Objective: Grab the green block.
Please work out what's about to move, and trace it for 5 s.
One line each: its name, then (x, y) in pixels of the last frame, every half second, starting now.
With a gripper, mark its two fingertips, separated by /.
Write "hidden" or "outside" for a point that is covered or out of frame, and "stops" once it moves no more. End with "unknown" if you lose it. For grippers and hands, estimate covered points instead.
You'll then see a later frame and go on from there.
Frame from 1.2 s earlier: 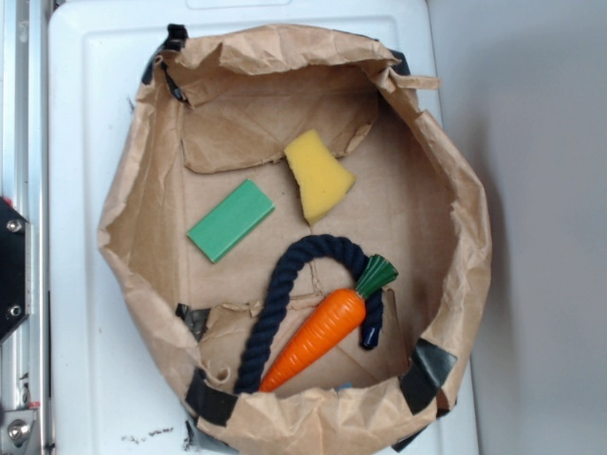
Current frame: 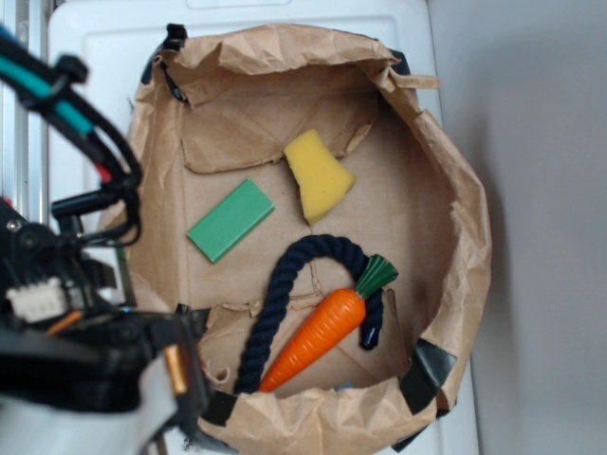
black robot gripper: outside outside outside (333, 334)/(323, 196) (332, 311)/(321, 185) (330, 278)/(319, 161) (312, 238)/(300, 135) (269, 237)/(257, 142) (248, 245)/(233, 157) (252, 251)/(234, 168) (247, 257)/(228, 176)

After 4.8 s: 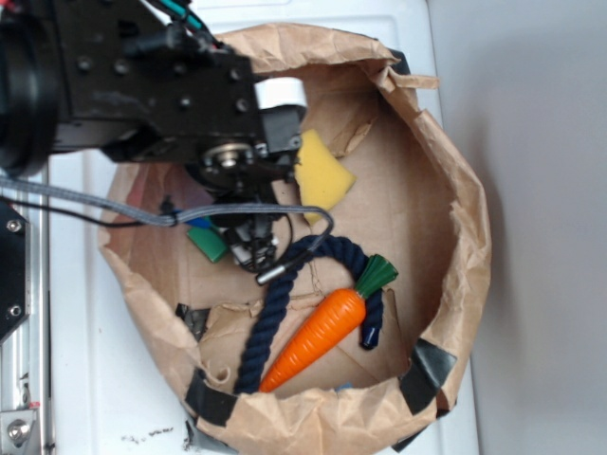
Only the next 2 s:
green block: (230, 220) (232, 221) (229, 203) (244, 200) (259, 197)
black robot gripper: (252, 256)/(231, 173) (240, 258)/(222, 180) (237, 227)/(224, 185) (249, 224)/(238, 181) (261, 221)/(251, 177)

